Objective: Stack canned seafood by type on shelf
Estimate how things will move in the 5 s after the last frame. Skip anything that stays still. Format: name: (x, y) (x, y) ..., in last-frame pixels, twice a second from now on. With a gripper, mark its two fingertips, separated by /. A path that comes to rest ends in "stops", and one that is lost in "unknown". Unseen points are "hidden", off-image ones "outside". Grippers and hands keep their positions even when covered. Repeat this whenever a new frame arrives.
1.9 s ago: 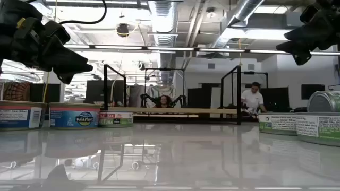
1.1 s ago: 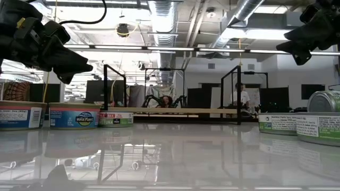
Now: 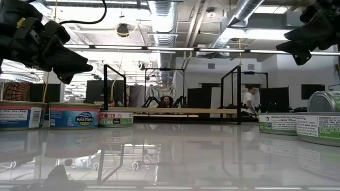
green and white tuna can: (326, 107) (326, 107) (326, 107) (326, 107) (326, 107) (326, 107) (326, 107) (326, 107) (326, 107) (326, 107) (308, 100)
robot's left gripper: (91, 76)/(88, 70) (91, 76)/(88, 70) (93, 72)/(90, 67) (93, 77)/(91, 71) (88, 72)/(83, 64) (88, 47)/(80, 39) (93, 32)/(87, 24) (96, 40)/(92, 34) stops
robot's right gripper: (282, 37)/(275, 47) (282, 37)/(275, 47) (282, 36)/(274, 45) (276, 17)/(270, 33) (267, 27)/(266, 40) (263, 23)/(259, 34) (260, 40)/(262, 47) (287, 53)/(293, 53) (321, 71)/(339, 67) (333, 99)/outside (318, 113)/(337, 109)

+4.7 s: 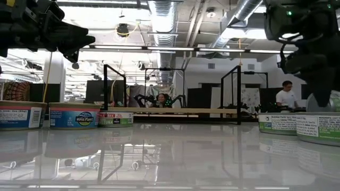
green and white tuna can: (325, 107) (297, 95) (269, 82) (218, 60) (195, 71) (195, 88) (201, 102) stops
robot's left gripper: (96, 38)/(91, 32) (96, 38)/(91, 32) (97, 39)/(92, 34) (98, 36)/(94, 29) (92, 33)/(86, 24) (90, 31)/(84, 22) (91, 33)/(85, 24) (86, 39)/(79, 30) (86, 45)/(80, 35) (88, 46)/(83, 37) (88, 47)/(83, 38)
robot's right gripper: (324, 106)/outside (318, 112)/(334, 109) (284, 91)/(288, 94) (212, 48)/(213, 48) (193, 75)/(194, 69) (199, 95)/(199, 88) (201, 105)/(202, 92) (216, 87)/(213, 88) (288, 106)/(278, 107) (284, 108)/(283, 113) (289, 121)/(289, 121)

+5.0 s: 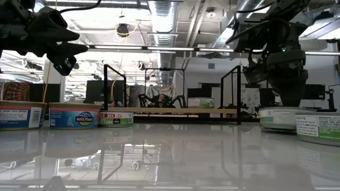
green and white tuna can: (285, 119) (281, 114) (277, 109) (280, 109) (285, 110) (242, 96) (213, 82) (202, 81) (200, 86) (201, 89) (201, 92)
robot's right gripper: (289, 121)/(289, 121) (293, 121)/(293, 121) (281, 84)/(281, 84) (272, 81)/(272, 83) (282, 106)/(280, 102) (252, 96)/(249, 95) (198, 75)/(197, 67) (200, 83)/(201, 74) (195, 87)/(196, 79) (195, 90)/(197, 80) (191, 80)/(194, 72)

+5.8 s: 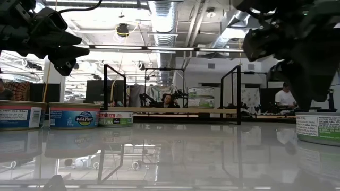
green and white tuna can: (323, 128) (323, 128) (321, 115) (319, 107) (319, 107) (319, 107) (318, 108) (229, 79) (216, 78) (203, 77) (202, 77)
robot's left gripper: (90, 50)/(85, 42) (89, 52)/(84, 44) (90, 52)/(85, 44) (90, 51)/(86, 43) (92, 52)/(87, 44) (91, 52)/(86, 44) (89, 50)/(83, 42) (90, 50)/(85, 42) (92, 43)/(87, 35) stops
robot's right gripper: (320, 102)/(305, 110) (315, 113)/(309, 116) (313, 131)/(311, 131) (291, 91)/(290, 92) (308, 58)/(298, 72) (334, 86)/(317, 87) (334, 103)/(322, 101) (238, 82)/(235, 74) (207, 70)/(208, 61) (199, 78)/(200, 70) (200, 85)/(201, 76)

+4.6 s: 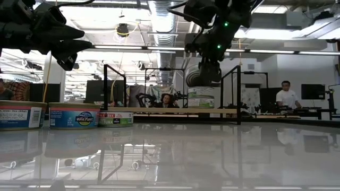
robot's right gripper: (200, 78)/(201, 70) (202, 85)/(203, 77) (203, 81)/(204, 73) (201, 77)/(202, 70) (302, 78)/(296, 81) outside outside (331, 117)/(328, 116) (306, 120)/(305, 120) (283, 71)/(280, 72) outside/(308, 82)

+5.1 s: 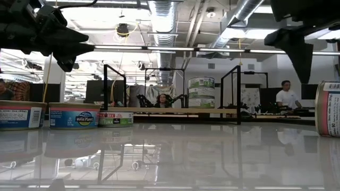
blue and pink salmon can: (331, 109) (328, 109) (251, 96) (165, 75) (149, 89) (140, 95) (140, 99) stops
robot's left gripper: (95, 46)/(91, 39) (93, 45)/(88, 36) (94, 48)/(90, 40) (94, 44)/(90, 36) (87, 23)/(78, 15) (87, 23)/(79, 14) (87, 23)/(78, 15) (86, 25)/(78, 17) (86, 33)/(78, 25) (92, 33)/(85, 25) (98, 45)/(90, 40)
robot's right gripper: outside/(304, 84) outside/(316, 104) (280, 104)/(256, 98) (159, 72)/(157, 62) (142, 91)/(143, 81) (136, 99)/(138, 87) (131, 99)/(136, 86) (124, 92)/(130, 78) (142, 69)/(147, 71) (178, 71)/(181, 70) (197, 64)/(200, 66)

